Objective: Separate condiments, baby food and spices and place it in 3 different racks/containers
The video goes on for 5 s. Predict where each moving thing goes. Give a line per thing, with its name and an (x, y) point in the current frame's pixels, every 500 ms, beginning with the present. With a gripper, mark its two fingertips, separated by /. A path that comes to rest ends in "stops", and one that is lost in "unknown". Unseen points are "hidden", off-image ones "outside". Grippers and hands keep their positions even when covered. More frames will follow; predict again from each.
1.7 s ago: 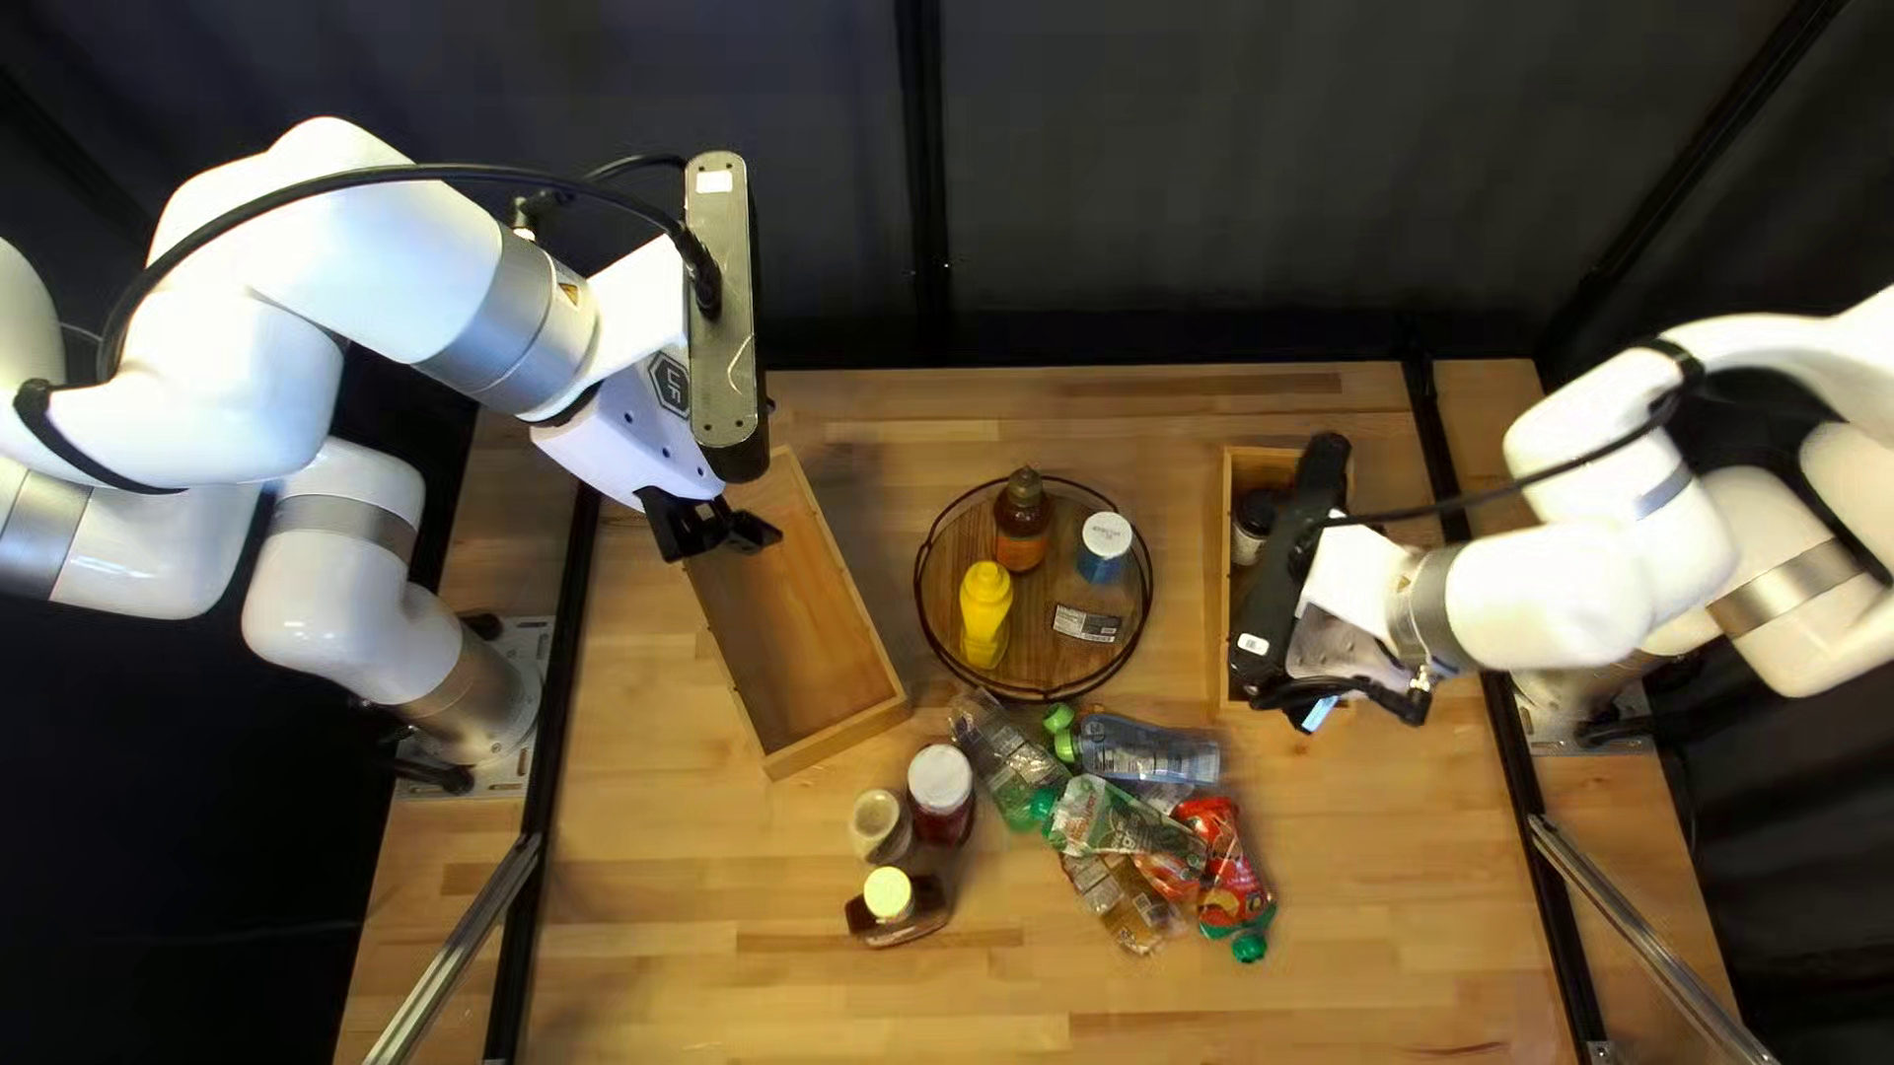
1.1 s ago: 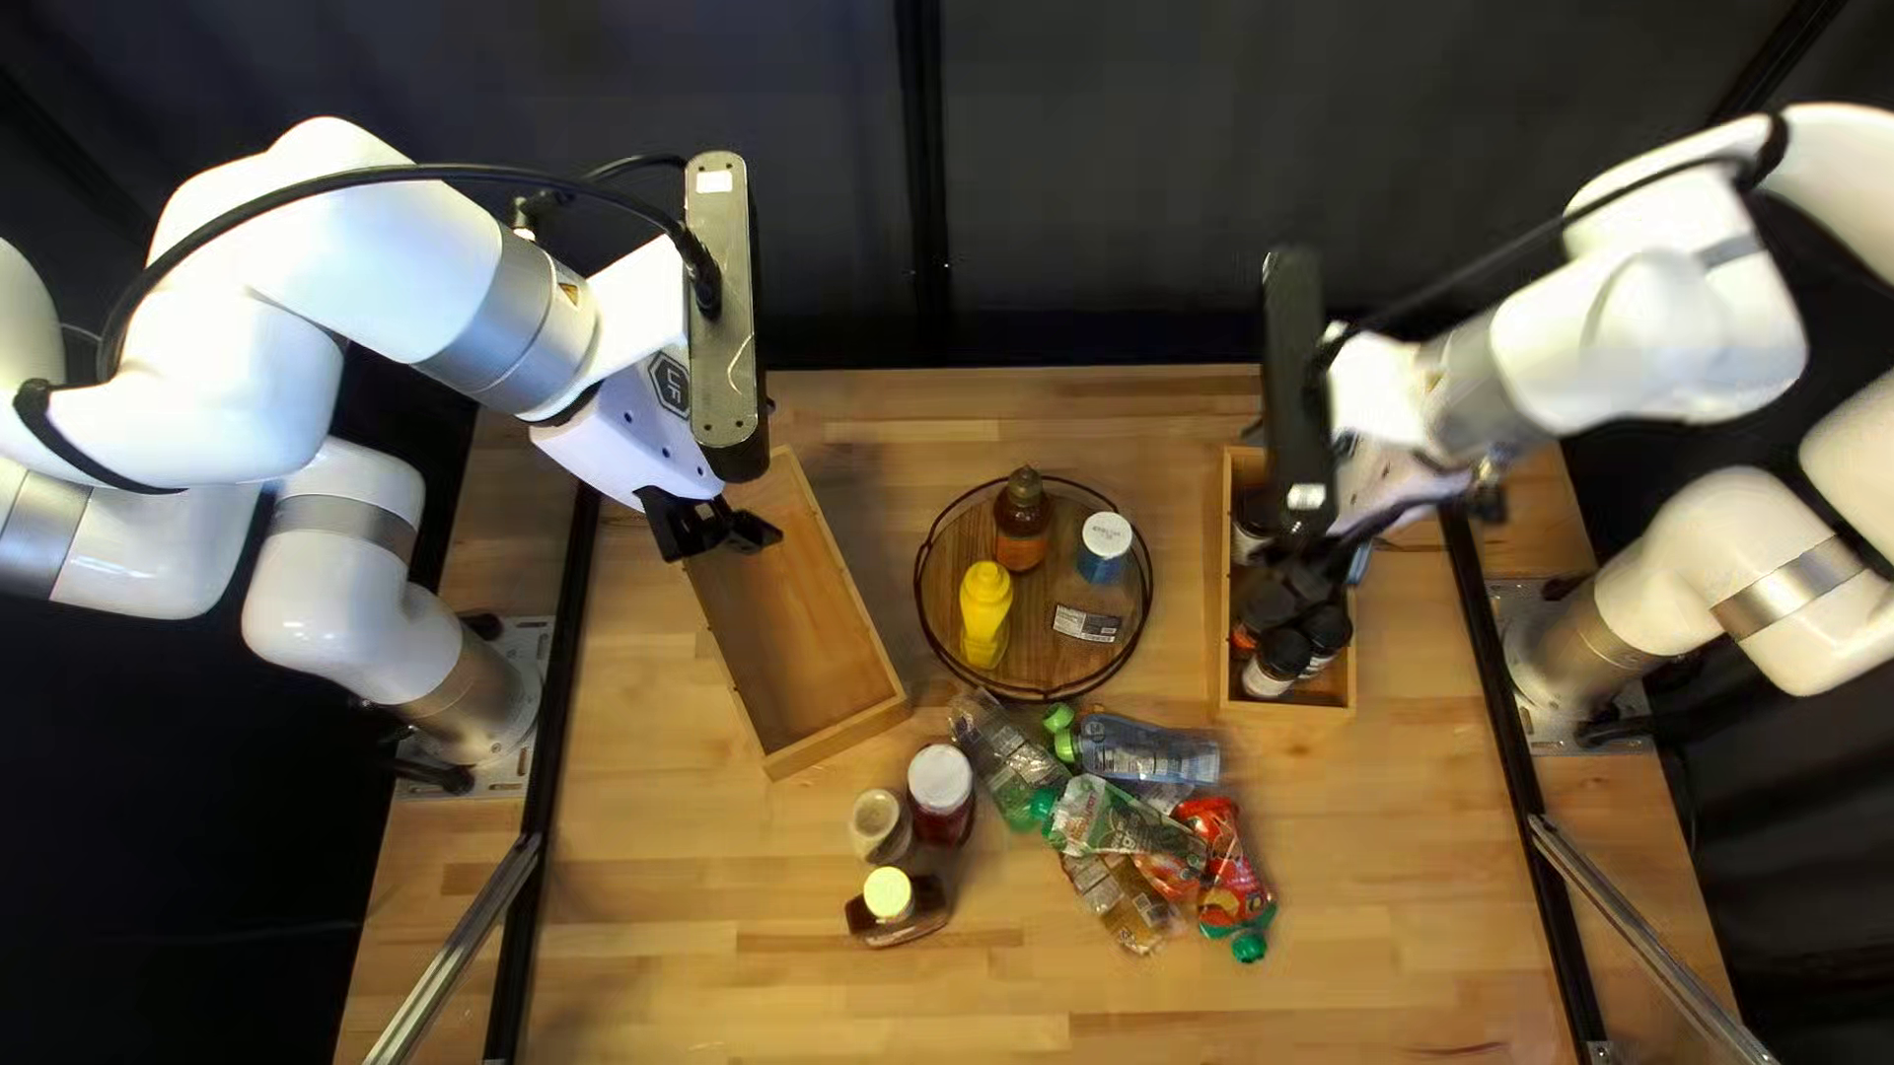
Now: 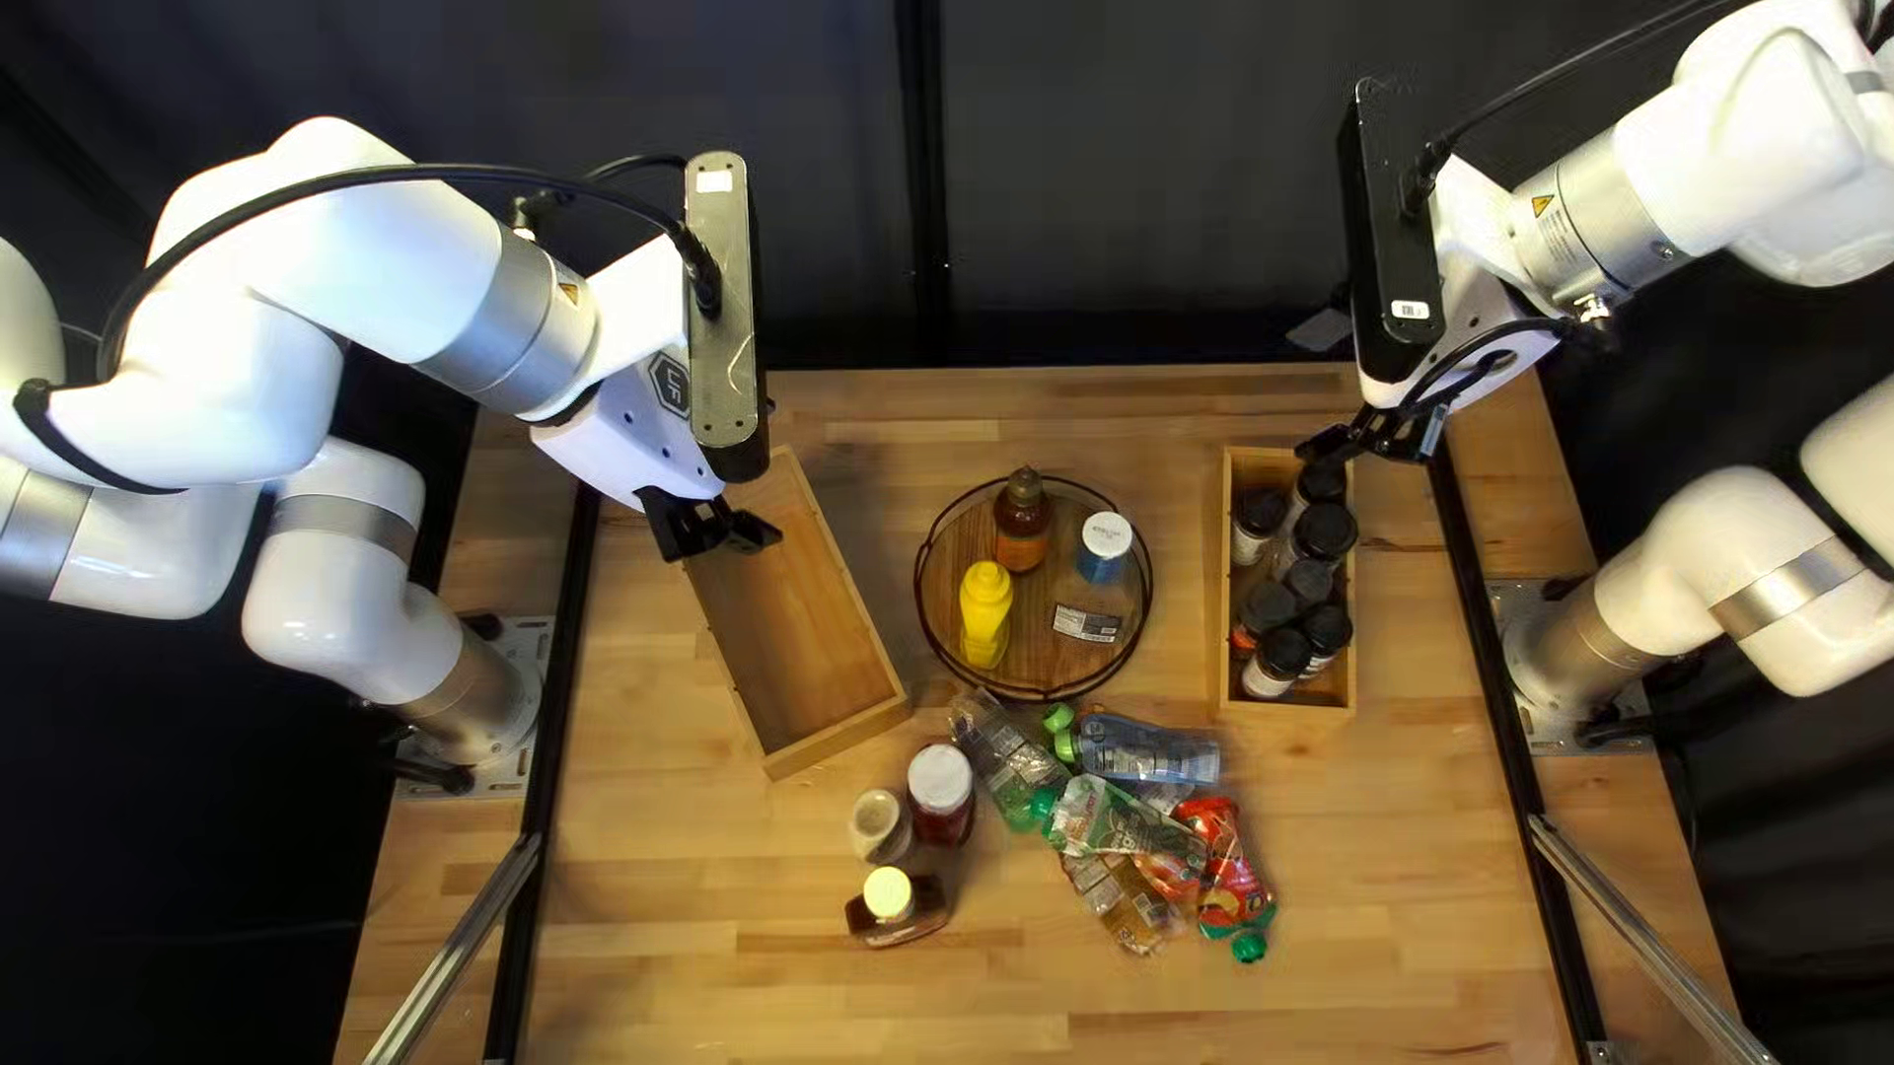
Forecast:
honey bottle with yellow cap: (897, 908) (897, 908) (897, 908) hidden hidden hidden hidden hidden (1009, 829) (1056, 689) (1053, 638)
robot's left gripper: (752, 412)/(759, 533) (822, 479)/(829, 600) (883, 709)/(874, 844) (875, 840)/(906, 981) (861, 833)/(894, 962) (874, 840)/(906, 963) (894, 905)/(894, 905) (916, 912)/(916, 912) (1030, 780)/(1030, 780) (1061, 612)/(1061, 612) (1046, 587)/(1046, 587)

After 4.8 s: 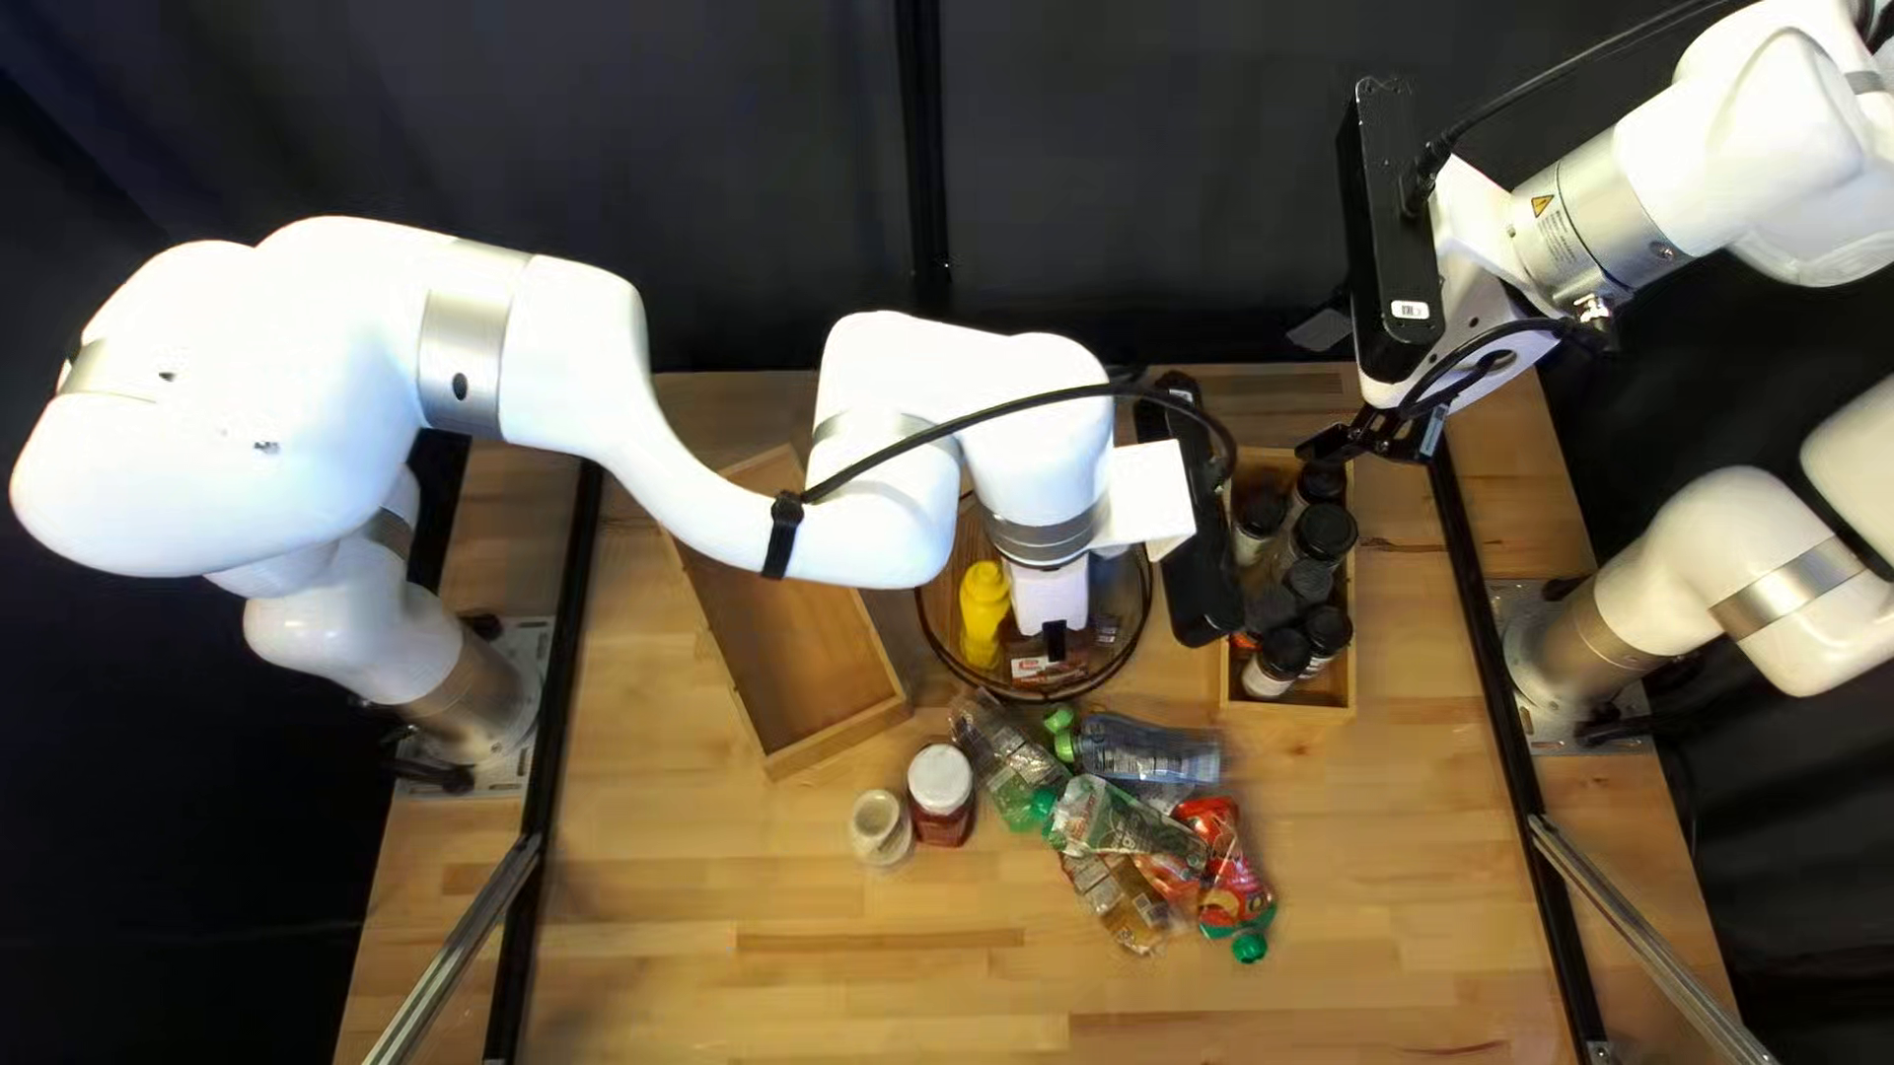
silver and red baby food pouch: (1122, 828) (1122, 828) (1122, 828) (1122, 828) (1122, 828) hidden hidden hidden (1110, 837) (1102, 837) (1041, 833)
robot's left gripper: (1045, 590)/(1045, 590) (1049, 582)/(1049, 582) (1045, 585)/(1045, 585) (1046, 540)/(1058, 643) (1058, 608)/(1055, 720) (1114, 761)/(1090, 882) (1145, 797)/(1118, 908) (1146, 793)/(1119, 895) (1141, 832)/(1141, 832) (1128, 820)/(1128, 820) (1077, 836)/(1077, 836)

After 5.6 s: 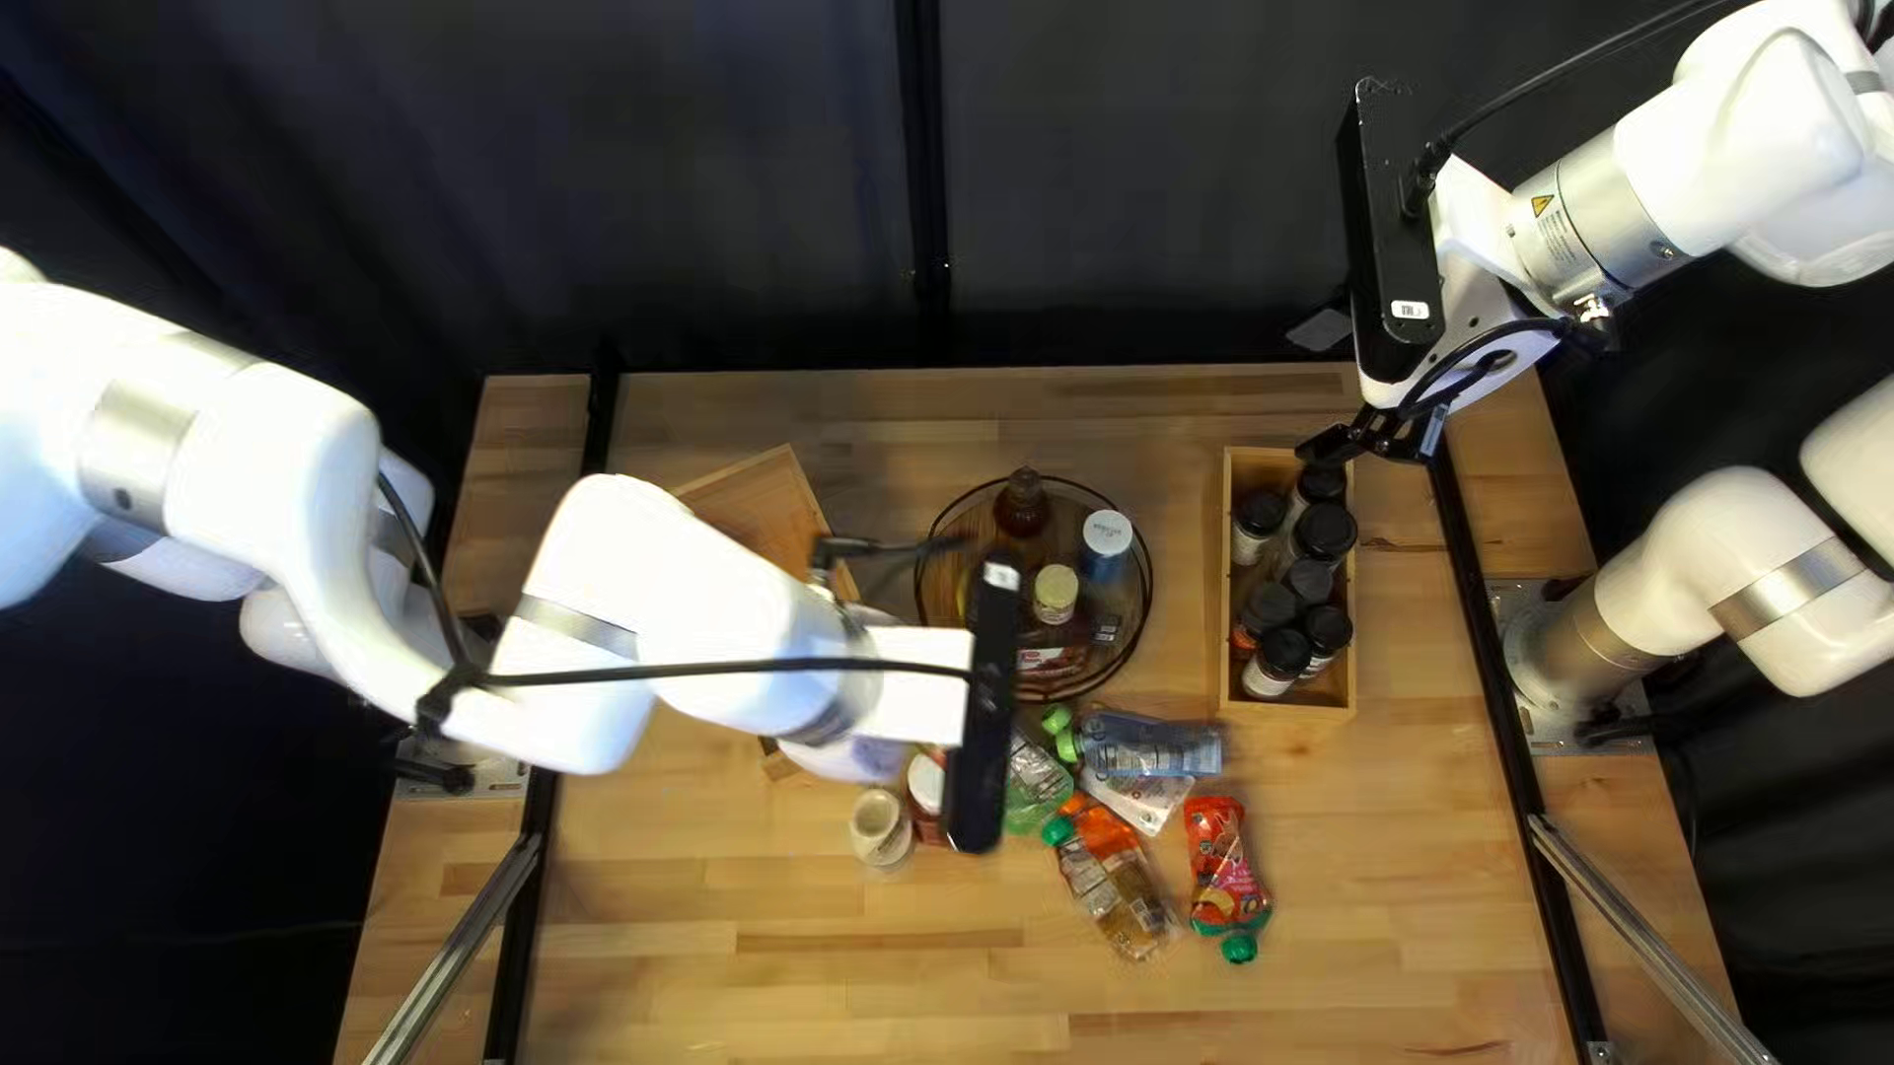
robot's left gripper: (902, 710)/(902, 710) (813, 578)/(814, 582) (779, 554)/(779, 554) (771, 526)/(761, 581) (832, 556)/(799, 651) (935, 682)/(884, 791) (997, 744)/(986, 868) (1037, 745)/(1066, 857) (1042, 761)/(1089, 859) (1041, 770)/(1091, 860) (1041, 789)/(1077, 850)

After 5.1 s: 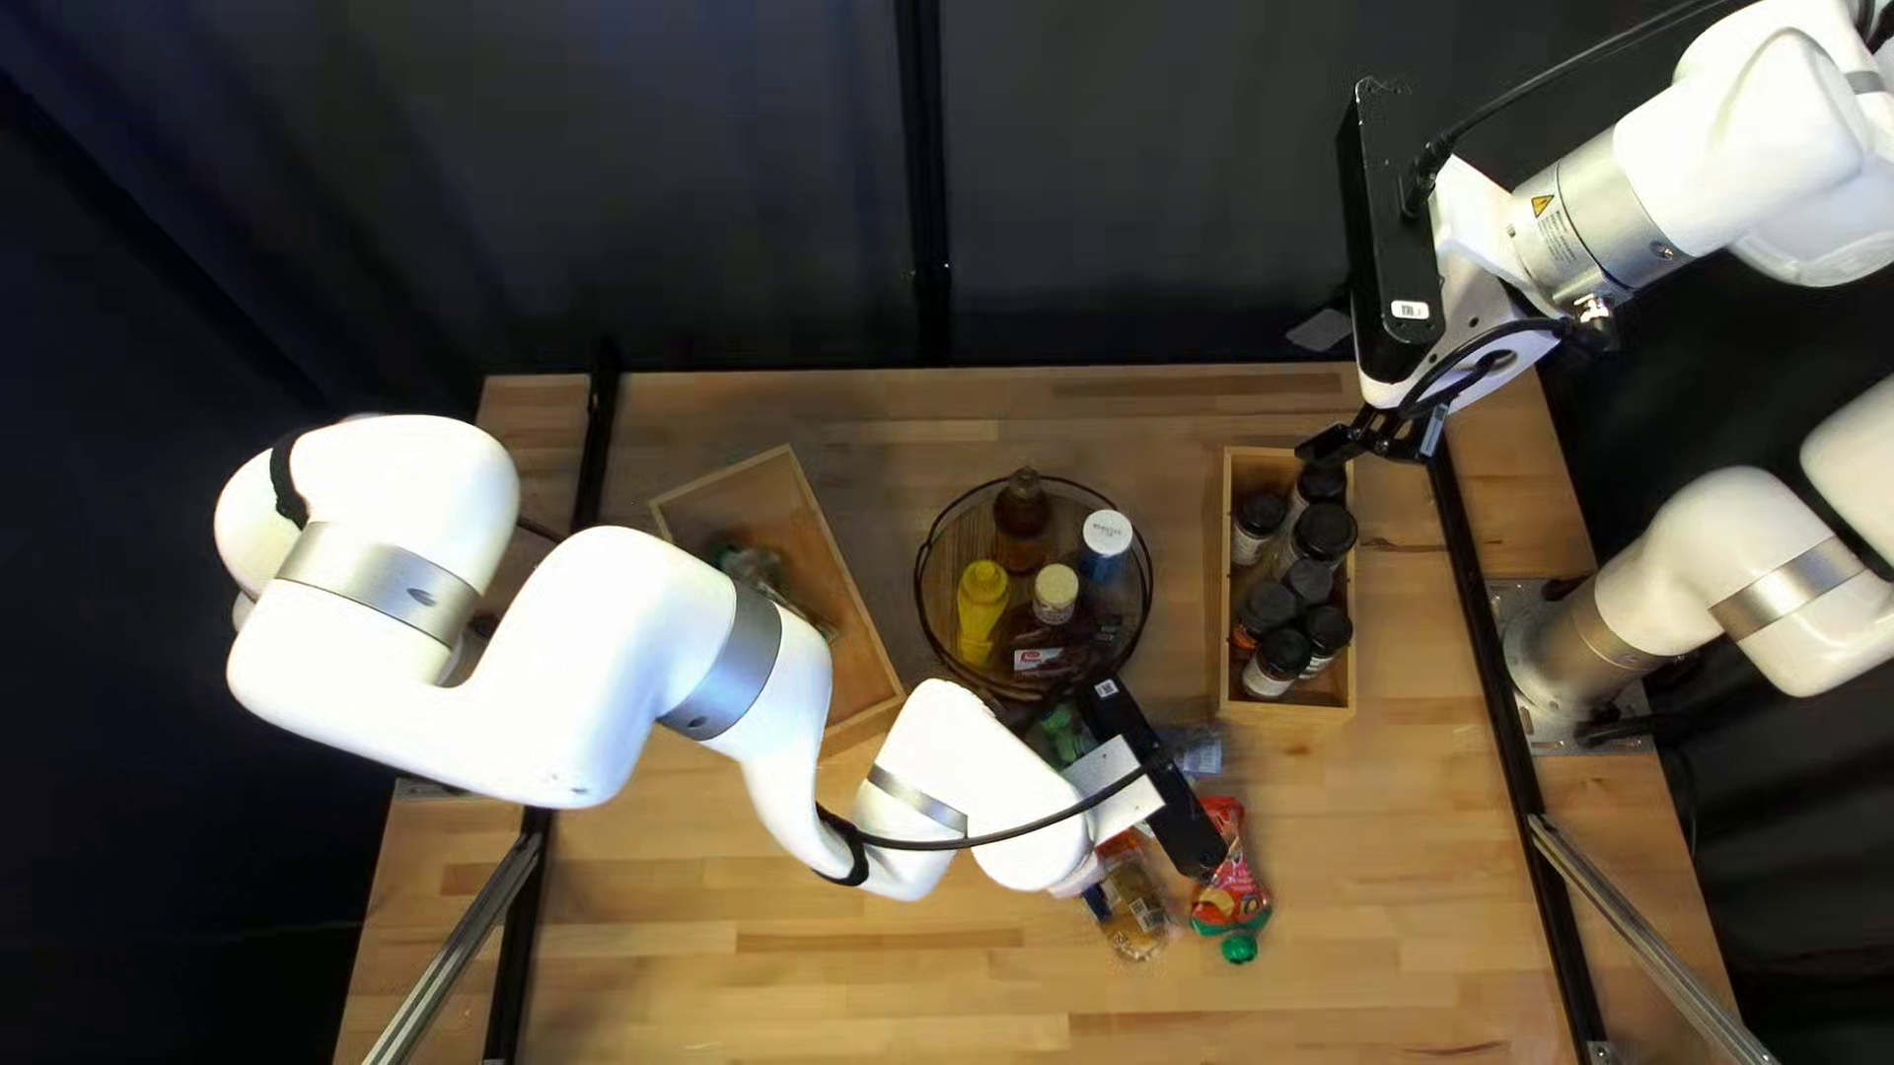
robot's left gripper: (1059, 820)/(1059, 820) (1063, 812)/(1063, 812) (1074, 813)/(1074, 813) (1004, 798)/(1004, 798) (894, 663)/(894, 663) (850, 641)/(850, 641) (828, 626)/(829, 627) (761, 516)/(821, 585) (772, 533)/(837, 612) (820, 603)/(869, 705) (941, 728)/(954, 851)

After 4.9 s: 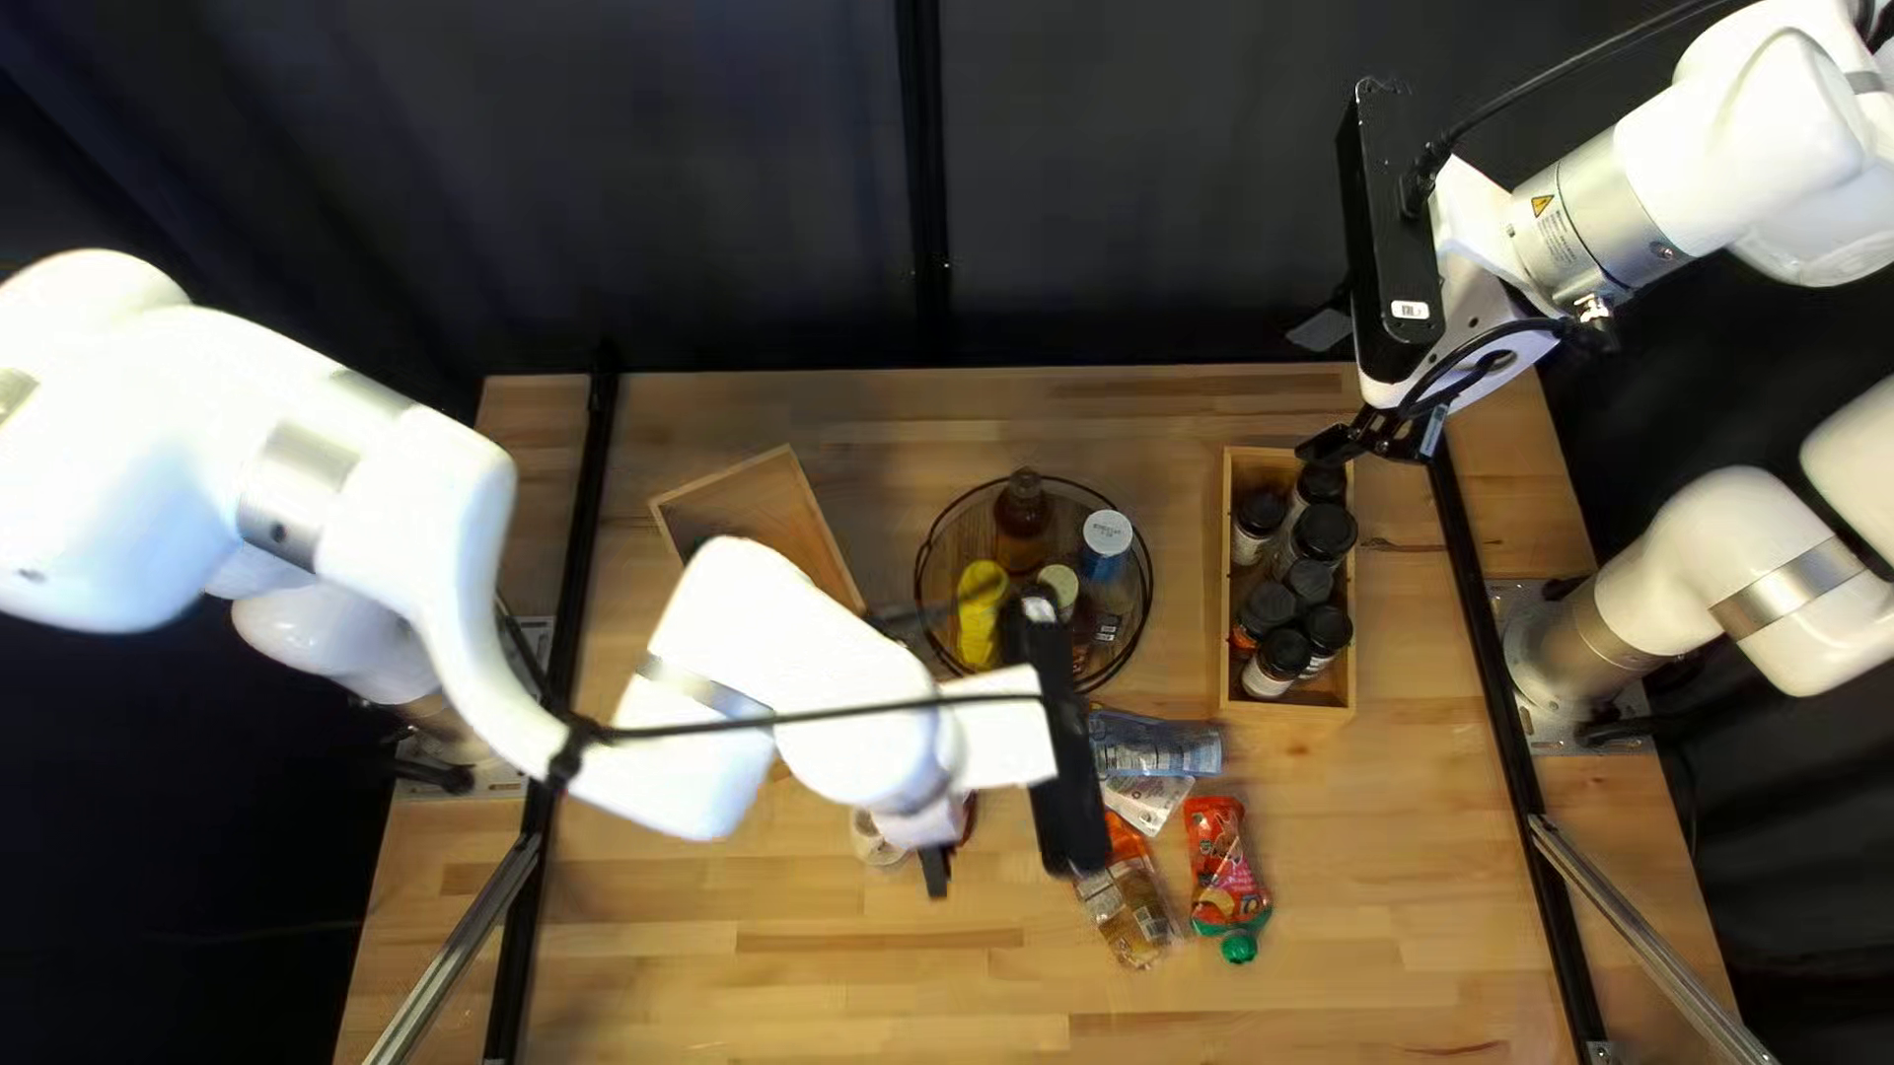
robot's left gripper: (925, 710)/(944, 830) (1016, 782)/(983, 901) (1105, 838)/(1044, 935) (1142, 863)/(1077, 952) (1165, 873)/(1099, 956) (1166, 907)/(1128, 954) (1151, 930)/(1146, 936) (1133, 931)/(1133, 931) (1096, 919)/(1096, 919) (1150, 901)/(1077, 989) (1173, 903)/(1103, 984)

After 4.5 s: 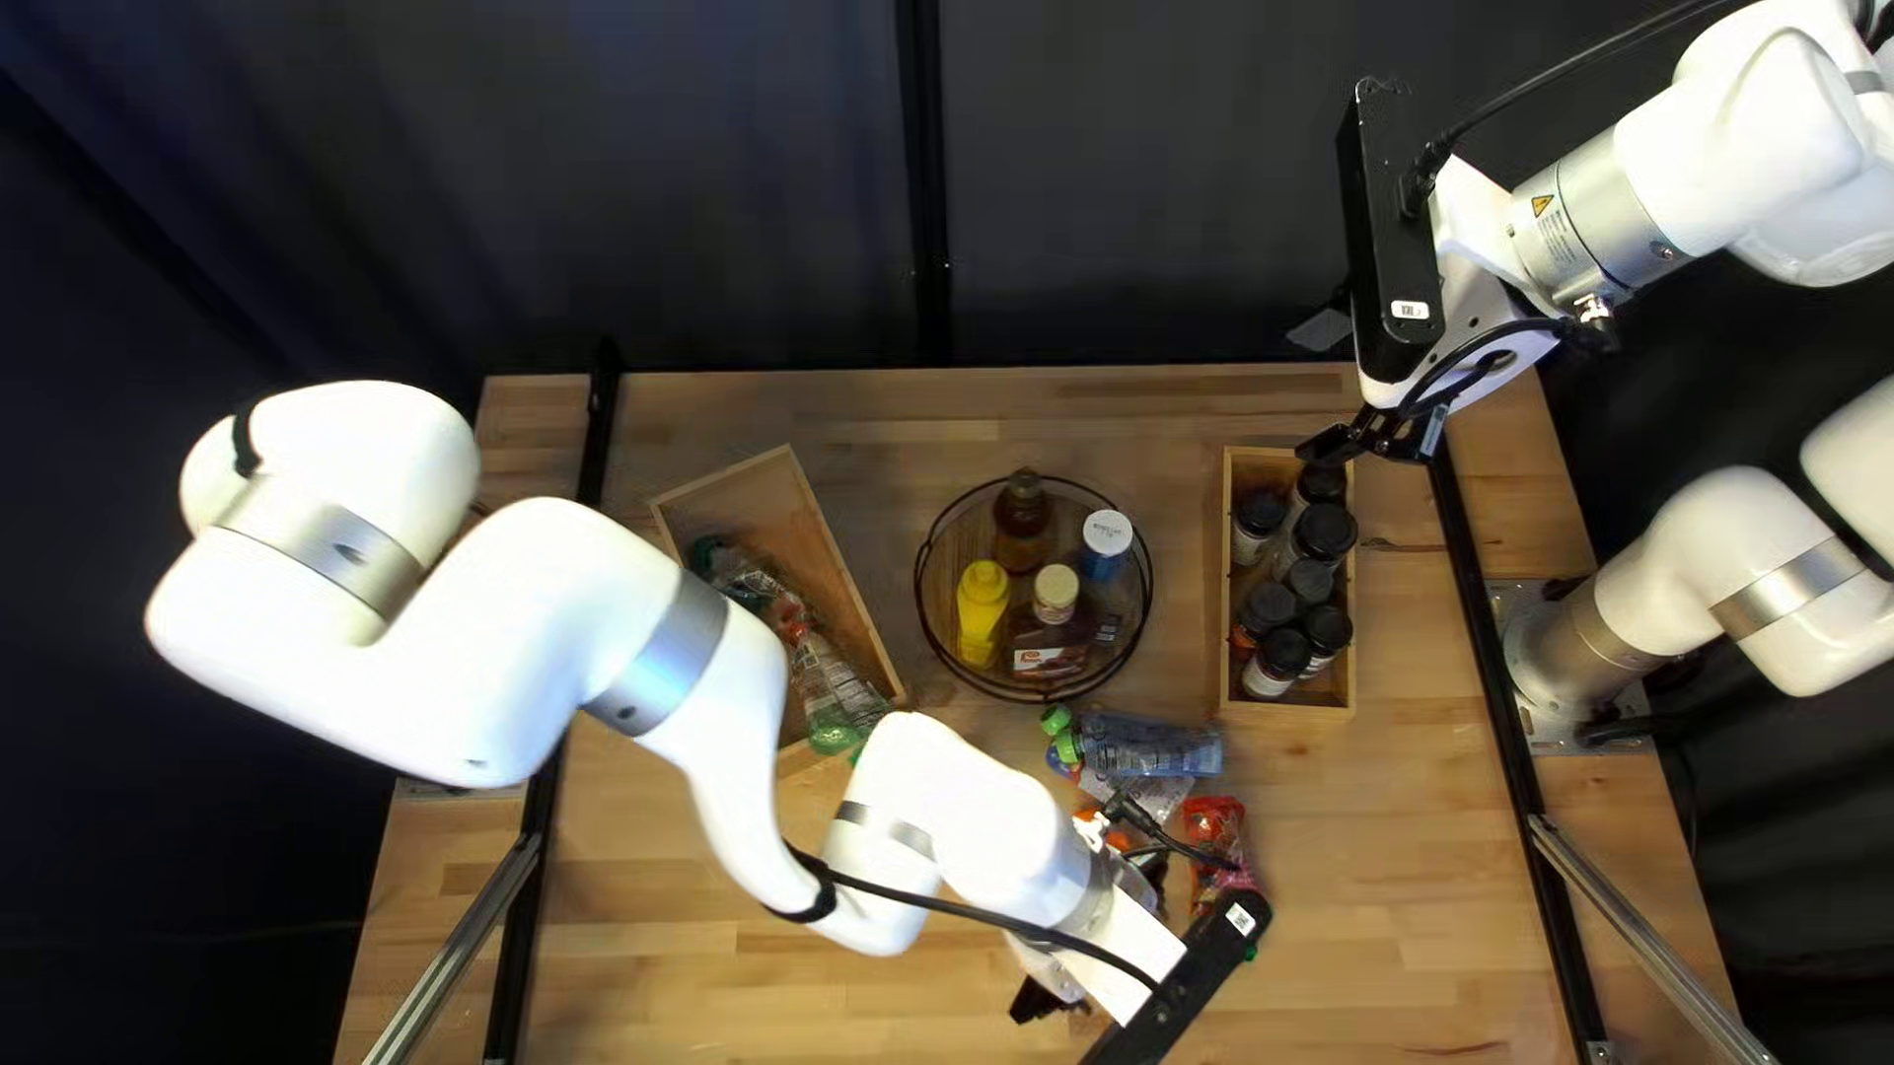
orange baby food pouch: (1125, 890) hidden hidden hidden (1133, 870) (1072, 837) (936, 751) (826, 641) (784, 600) stops
robot's left gripper: (1151, 903)/(1079, 990) (1174, 903)/(1103, 984) (1177, 923)/(1113, 998) (1151, 965)/(1151, 965) (1141, 957)/(1141, 957) (1074, 934)/(1074, 934) (941, 823)/(941, 823) (843, 673)/(843, 673) (808, 625)/(808, 627) (806, 582)/(780, 672) (840, 611)/(810, 712)

